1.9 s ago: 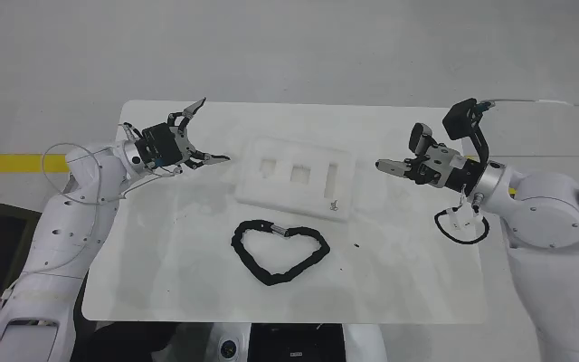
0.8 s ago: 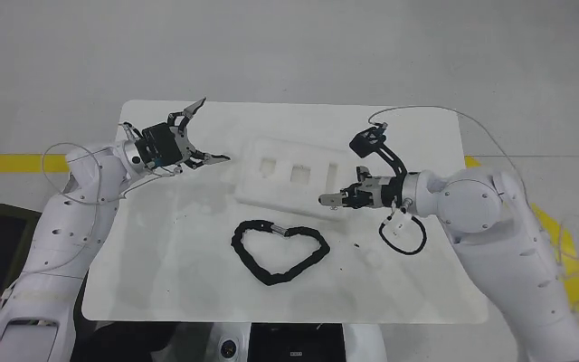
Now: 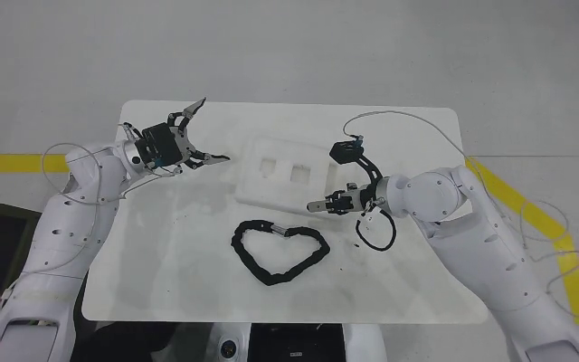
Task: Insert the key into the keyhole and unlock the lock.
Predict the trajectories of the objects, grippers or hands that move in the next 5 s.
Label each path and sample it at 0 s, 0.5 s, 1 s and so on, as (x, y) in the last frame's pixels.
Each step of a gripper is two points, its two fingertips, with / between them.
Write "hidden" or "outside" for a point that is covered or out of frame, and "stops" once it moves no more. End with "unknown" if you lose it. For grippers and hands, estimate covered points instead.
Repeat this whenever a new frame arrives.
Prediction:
white foam block: (296, 178) (296, 178) (296, 178) (296, 178) (296, 178) (296, 177) (297, 175) (302, 171) (312, 169) (328, 176) (322, 173)
robot's right gripper: (305, 208)/(343, 195) (304, 207)/(343, 198) (305, 207)/(345, 208) (316, 206)/(339, 208) (322, 207)/(336, 209) (328, 207)/(332, 208) (331, 203)/(332, 203) (343, 193)/(344, 193) (353, 190)/(354, 191) (371, 195)/(372, 195) (366, 192)/(366, 192)

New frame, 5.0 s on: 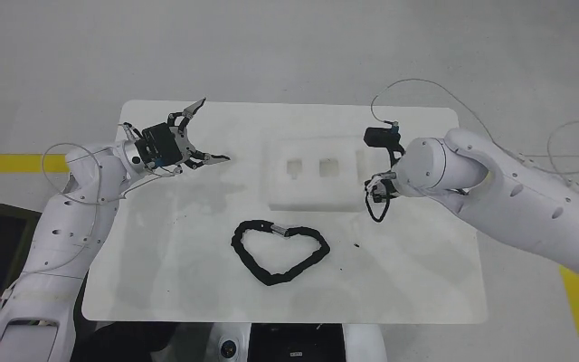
small silver key: hidden (356, 197) (362, 200) hidden (355, 196) (360, 193) (365, 190) stops
white foam block: (322, 173) (310, 174) (314, 177) (321, 183) (326, 186) stops
robot's left gripper: (203, 96)/(229, 160) (203, 96)/(229, 160) (203, 96)/(229, 160) (203, 96)/(229, 160) (203, 96)/(229, 160) (203, 96)/(229, 160) (242, 139)/(245, 204) (279, 203)/(261, 264) (279, 215)/(255, 274) (279, 228)/(253, 284) (284, 221)/(260, 275)
robot's right gripper: (366, 192)/(366, 192) (354, 198)/(355, 198) (353, 192)/(354, 193) (371, 203)/(372, 203) (353, 196)/(354, 196) (356, 198)/(356, 198) (369, 191)/(370, 191) stops

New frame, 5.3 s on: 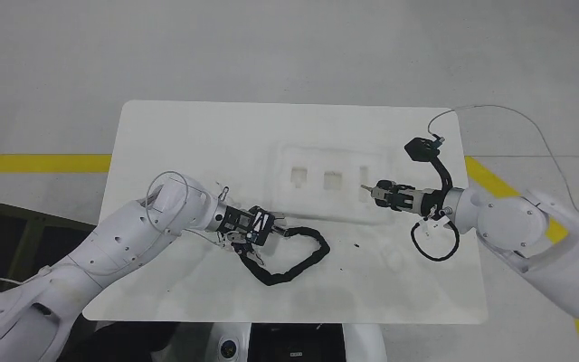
small silver key: (368, 189) (368, 189) (368, 189) (368, 189) (368, 189) (358, 195) (328, 212) (299, 214) (291, 211) (291, 208) (291, 206)
robot's left gripper: (283, 212)/(261, 265) (283, 207)/(262, 259) (283, 213)/(266, 255) (283, 217)/(271, 249) (280, 228)/(279, 231) (283, 221)/(283, 224) (281, 201)/(281, 205) stops
robot's right gripper: (369, 191)/(370, 191) (369, 191)/(370, 191) (369, 191)/(370, 191) (369, 191)/(370, 191) (369, 191)/(370, 191) (364, 194)/(365, 194) (330, 216)/(330, 216) (298, 216)/(299, 216) (292, 210)/(292, 210) (294, 205)/(294, 205) (294, 202)/(294, 202)

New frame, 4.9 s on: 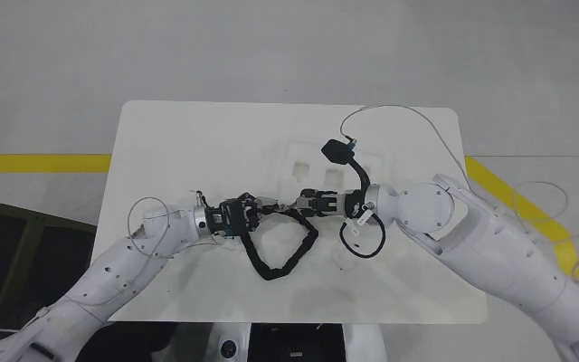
robot's right gripper: (294, 202)/(295, 202) (290, 204)/(291, 204) (290, 201)/(291, 201) (290, 201)/(290, 201) (289, 202)/(290, 202) (288, 201)/(288, 201) (286, 203)/(287, 203) (285, 203)/(285, 203) (277, 200)/(291, 201) (292, 195)/(303, 196) (296, 194)/(300, 194)

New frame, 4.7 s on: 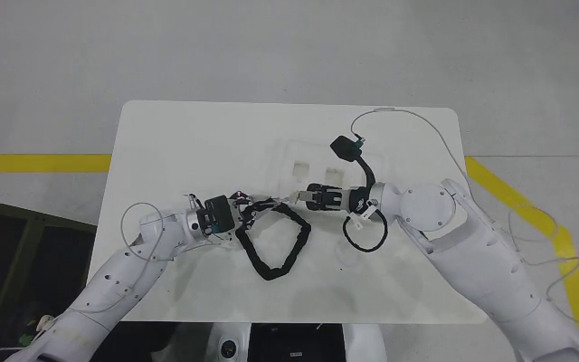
robot's right gripper: (296, 195)/(303, 196) (297, 195)/(297, 195) (292, 198)/(293, 198) (285, 195)/(300, 195) (291, 196)/(320, 194) (301, 195)/(303, 195) (298, 197)/(299, 197) stops

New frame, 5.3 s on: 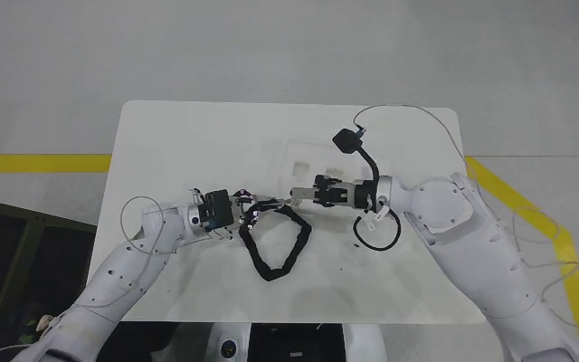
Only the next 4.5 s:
black chain lock: (274, 238) (271, 233) (268, 229) stops
robot's right gripper: (290, 194)/(311, 187) (311, 215)/(327, 173) (310, 220)/(326, 170) (304, 228)/(321, 165) (293, 208)/(300, 176) (290, 207)/(297, 178) (288, 197)/(290, 188) (286, 196)/(288, 187) (281, 195)/(283, 189) (279, 194)/(279, 192)

